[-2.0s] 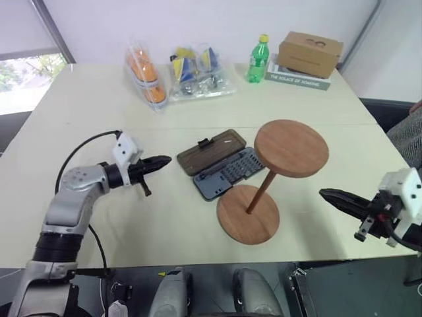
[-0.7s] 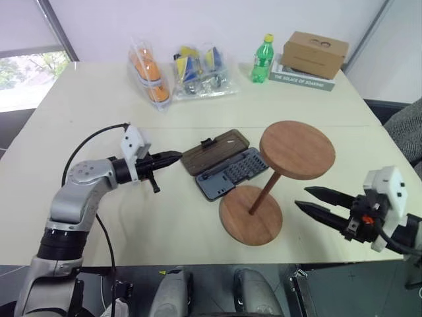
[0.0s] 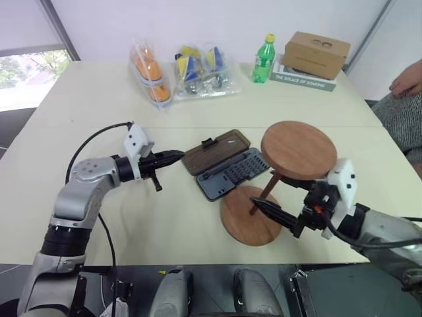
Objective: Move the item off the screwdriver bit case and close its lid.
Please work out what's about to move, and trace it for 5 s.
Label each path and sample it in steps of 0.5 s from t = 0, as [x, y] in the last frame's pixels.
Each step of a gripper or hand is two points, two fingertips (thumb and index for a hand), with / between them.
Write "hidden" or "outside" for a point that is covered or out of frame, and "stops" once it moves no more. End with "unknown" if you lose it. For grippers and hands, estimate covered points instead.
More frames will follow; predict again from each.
wooden stand with two round discs: [276, 180] [280, 177] [325, 152] [383, 126] [386, 146] [388, 154] stops
left gripper: [185, 153]/[184, 155] [185, 154]/[184, 156] [187, 155]/[186, 157] [190, 156]/[190, 158] [190, 158]/[189, 160] [190, 158]/[189, 160] [189, 158]/[189, 160] [185, 152]/[185, 154] [177, 135]/[177, 137] [175, 139]/[175, 141] [173, 141]/[173, 143]
right gripper: [251, 199]/[270, 172] [258, 187]/[267, 175] [309, 155]/[315, 151] [380, 119]/[387, 116] [401, 126]/[410, 123] [400, 129]/[421, 125] [367, 134]/[404, 124] [318, 135]/[351, 122] [254, 150]/[277, 130] [243, 155]/[264, 133] [234, 149]/[256, 128]
human hand: [390, 88]/[393, 94] [384, 86]/[387, 94] [385, 88]/[387, 96] [388, 90]/[390, 97] [394, 90]/[392, 98] [400, 91]/[397, 100] [400, 90]/[398, 99] [401, 89]/[398, 97] [403, 86]/[399, 95] [404, 83]/[405, 94] [397, 82]/[396, 94]

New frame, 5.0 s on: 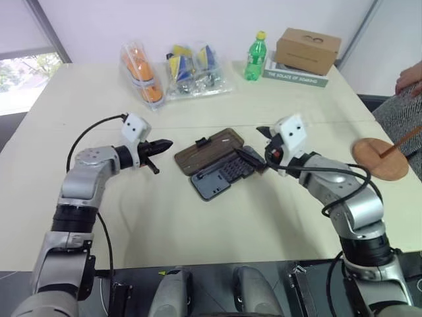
dark screwdriver bit case: [223, 164] [223, 164] [222, 164] [219, 164] [234, 173] [239, 177] [234, 184] [225, 189] [224, 193] stops
left gripper: [173, 141]/[173, 143] [172, 144]/[172, 146] [165, 147]/[165, 149] [163, 151]/[163, 153] [165, 149]/[165, 151] [176, 147]/[176, 149] [189, 145]/[189, 147] [189, 146]/[189, 148] [189, 147]/[189, 149] [188, 148]/[188, 150] [200, 151]/[199, 153]
right gripper: [234, 149]/[256, 128] [229, 124]/[251, 111] [228, 138]/[243, 131] [237, 140]/[241, 138] [252, 155]/[254, 154] [259, 165]/[261, 163] [255, 172]/[256, 171] [246, 176]/[248, 174] [245, 178]/[247, 176] [241, 174]/[254, 162] [259, 141]/[278, 125]
human hand: [397, 82]/[396, 94] [399, 93]/[402, 99] outside outside outside outside outside outside outside [359, 89]/[357, 93] [362, 85]/[360, 90]

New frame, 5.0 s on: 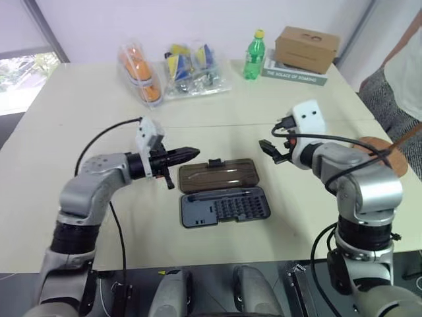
dark screwdriver bit case: [224, 193] [224, 193] [224, 193] [224, 193] [224, 193] [222, 192] [213, 185] [207, 182] [205, 183] [203, 183] [201, 185]
left gripper: [200, 151]/[199, 153] [193, 197]/[192, 199] [191, 213]/[191, 215] [198, 207]/[198, 209] [199, 205]/[199, 207] [200, 203]/[199, 205] [200, 199]/[199, 201] [199, 195]/[199, 197] [191, 165]/[191, 167] [177, 131]/[177, 133] [168, 153]/[168, 155]
right gripper: [259, 141]/[278, 125] [237, 139]/[255, 124] [231, 142]/[251, 125] [232, 163]/[246, 141] [235, 164]/[247, 146] [237, 163]/[245, 152] [237, 157]/[240, 152] [233, 151]/[234, 148] [231, 151]/[232, 148] [231, 152]/[232, 149] [228, 153]/[229, 150]
human hand: [362, 85]/[360, 90] [359, 79]/[357, 87] [361, 88]/[355, 90] [371, 90]/[375, 95] [377, 97]/[382, 103] [375, 99]/[380, 106] [363, 97]/[369, 102] [359, 98]/[364, 103] [358, 98]/[362, 103] [354, 96]/[358, 101] [353, 96]/[357, 100]

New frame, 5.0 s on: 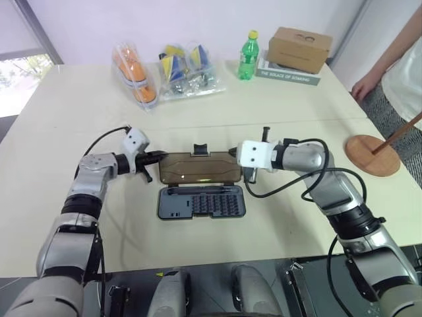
dark screwdriver bit case: [201, 185] [202, 188] [205, 188] [204, 193] [206, 203] stops
left gripper: [168, 153]/[168, 155] [180, 167]/[180, 169] [181, 165]/[181, 167] [173, 173]/[172, 175] [174, 189]/[173, 191] [182, 155]/[181, 157] [196, 162]/[196, 164] [209, 172]/[209, 174] [214, 179]/[213, 181] [212, 187]/[211, 188] [209, 188]/[208, 189]
right gripper: [228, 153]/[229, 150] [228, 153]/[228, 150] [236, 168]/[241, 138] [259, 168]/[271, 141] [262, 169]/[278, 144] [251, 171]/[255, 164] [226, 211]/[227, 208] [210, 222]/[211, 220] [203, 223]/[204, 220] [200, 222]/[201, 219] [199, 223]/[199, 220]
human hand: [353, 96]/[357, 100] [358, 98]/[362, 103] [367, 97]/[370, 102] [363, 95]/[367, 100] [361, 95]/[364, 100] [360, 96]/[363, 101] [362, 96]/[365, 101] [363, 96]/[366, 101] [364, 97]/[368, 102] stops

